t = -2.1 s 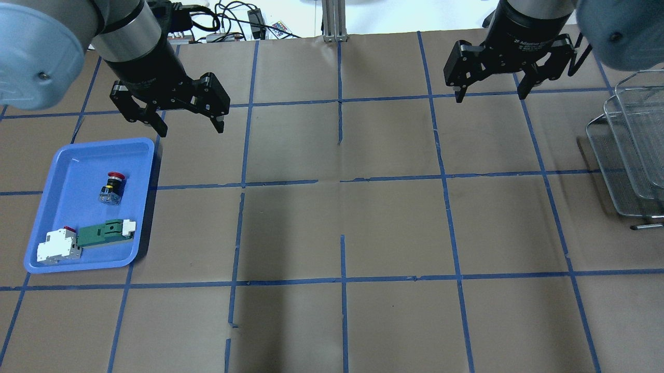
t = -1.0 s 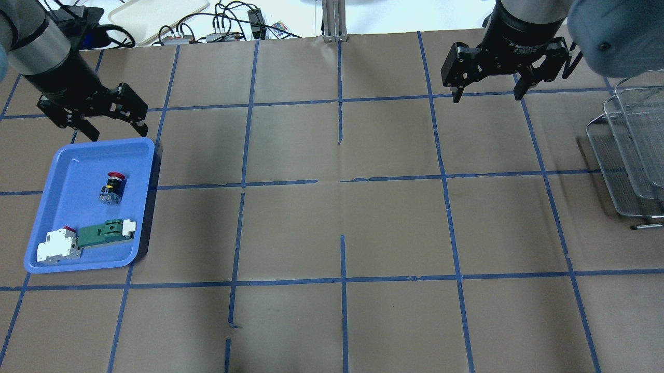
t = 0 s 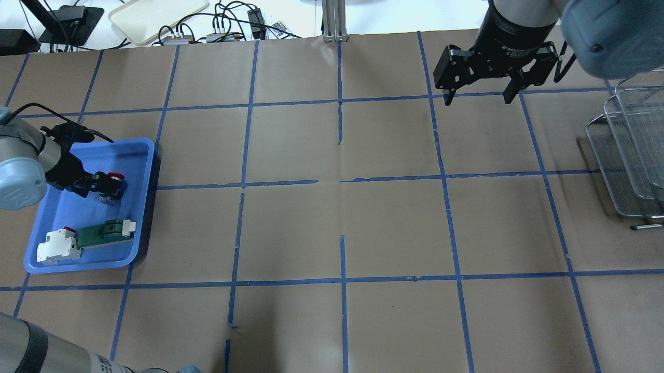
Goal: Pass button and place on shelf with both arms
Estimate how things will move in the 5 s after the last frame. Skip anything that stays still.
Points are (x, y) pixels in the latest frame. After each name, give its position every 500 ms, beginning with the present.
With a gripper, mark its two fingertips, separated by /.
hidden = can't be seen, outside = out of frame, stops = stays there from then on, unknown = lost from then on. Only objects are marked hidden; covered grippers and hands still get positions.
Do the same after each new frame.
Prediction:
red-capped push button: (112, 187) (112, 186) (114, 171) (145, 141) (230, 113) (324, 103) (404, 99) (437, 98) (444, 98) stops
robot's left gripper: (86, 193)/(118, 195) (97, 199)/(120, 200) (101, 190)/(112, 192) (126, 151)/(135, 157) (217, 118)/(223, 128) (318, 107)/(321, 121) (392, 103)/(395, 119) (425, 104)/(428, 121) (428, 104)/(430, 121) stops
robot's right gripper: (449, 101)/(504, 99) (450, 101)/(502, 99) (459, 102)/(495, 98) (453, 100)/(499, 96) (450, 100)/(503, 95) (466, 101)/(514, 88) (513, 105)/(537, 78) (510, 109)/(512, 68) (512, 116)/(504, 67) (501, 114)/(491, 64) (475, 119)/(465, 69)

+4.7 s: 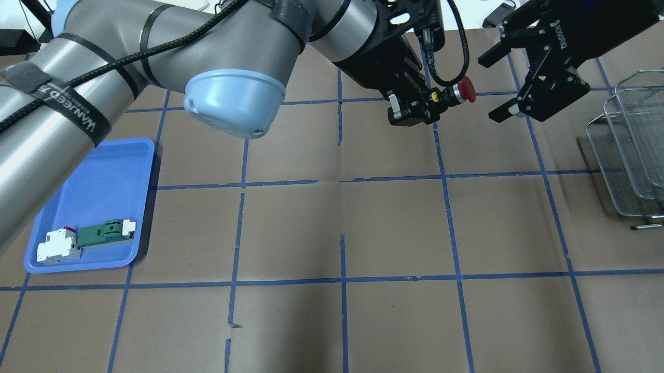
red-capped push button: (447, 97) (449, 97) (451, 95) (453, 97) (454, 99) (454, 99) (455, 100) (490, 102) (594, 108) hidden hidden
robot's left gripper: (432, 103)/(434, 121) (433, 103)/(435, 120) (435, 102)/(438, 120) (437, 103)/(439, 121) (438, 105)/(440, 123) (439, 107)/(441, 125) (436, 100)/(440, 129) (406, 86)/(413, 137) (321, 91)/(336, 136) (233, 97)/(261, 128) (163, 106)/(204, 123)
robot's right gripper: (490, 116)/(480, 66) (471, 121)/(462, 71) (467, 128)/(459, 80) (466, 127)/(459, 80) (461, 126)/(454, 81) (453, 116)/(450, 96) (453, 115)/(451, 96) (477, 116)/(475, 98) (598, 120)/(596, 106) outside outside

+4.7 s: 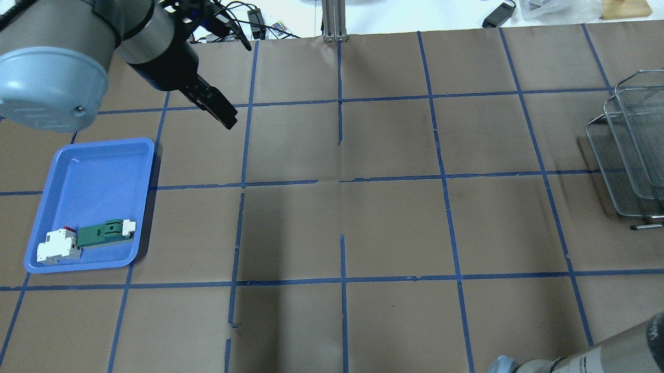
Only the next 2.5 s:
robot's left gripper: (198, 100)/(232, 124) (147, 110)/(192, 123) (141, 123)/(192, 125) (162, 132)/(214, 125) (170, 135)/(223, 128) (170, 133)/(222, 129)
robot's right gripper: outside outside outside (589, 117)/(616, 87) (474, 115)/(525, 98) (457, 101)/(511, 97)

